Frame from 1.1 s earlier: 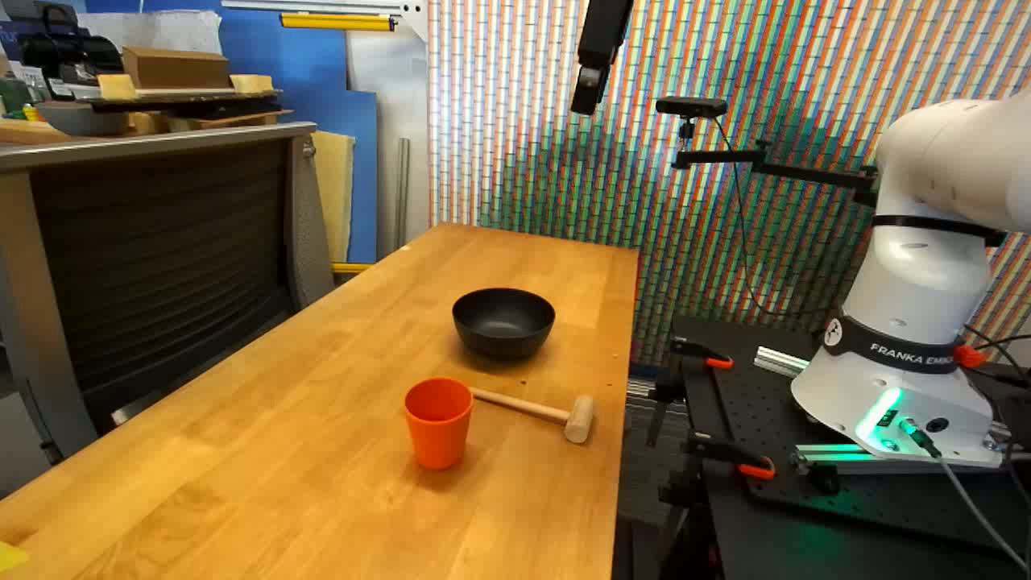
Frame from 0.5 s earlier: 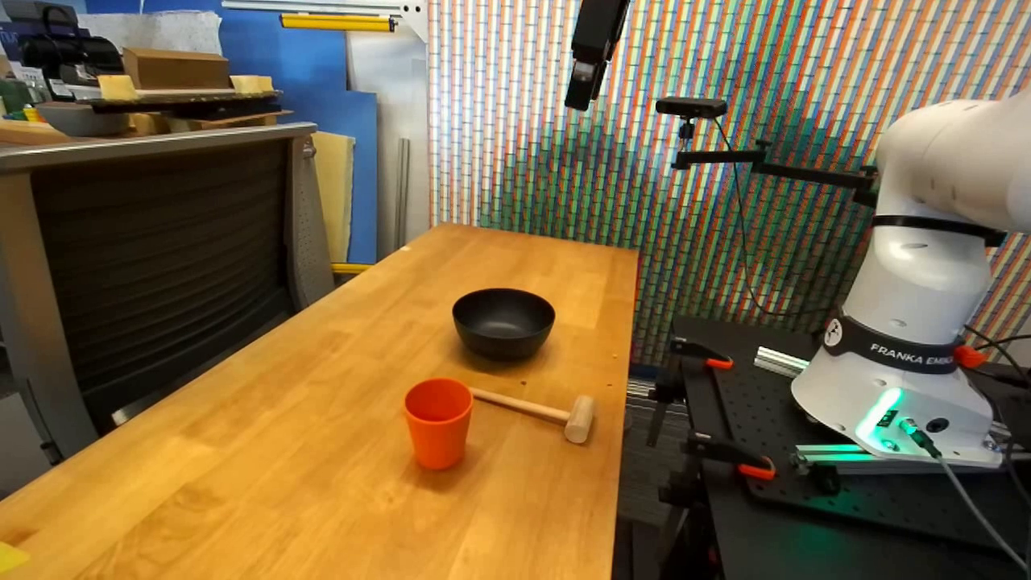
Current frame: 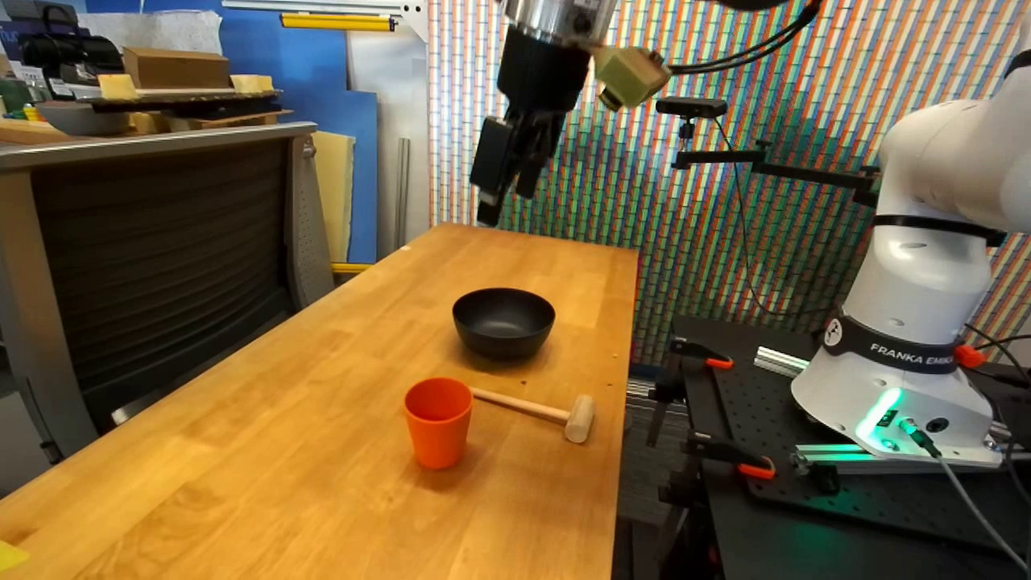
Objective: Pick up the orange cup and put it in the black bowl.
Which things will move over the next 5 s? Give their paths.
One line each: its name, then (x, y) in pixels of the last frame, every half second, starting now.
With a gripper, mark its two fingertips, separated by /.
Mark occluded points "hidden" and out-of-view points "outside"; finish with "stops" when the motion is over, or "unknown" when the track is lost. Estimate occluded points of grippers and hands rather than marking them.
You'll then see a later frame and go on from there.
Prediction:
orange cup: (438, 422) (438, 422) (438, 422) (438, 422) (438, 417) (440, 369) (462, 285) (517, 258) (514, 296) (503, 319) (511, 321)
gripper: (521, 194)/(487, 220) (495, 275)/(458, 312) (468, 329)/(426, 371) (480, 364)/(439, 403) (468, 391)/(452, 405) (461, 372)/(458, 373) (477, 250)/(474, 250) (538, 244)/(536, 245) (533, 290)/(530, 291) (525, 321)/(521, 322) (526, 281)/(495, 290)

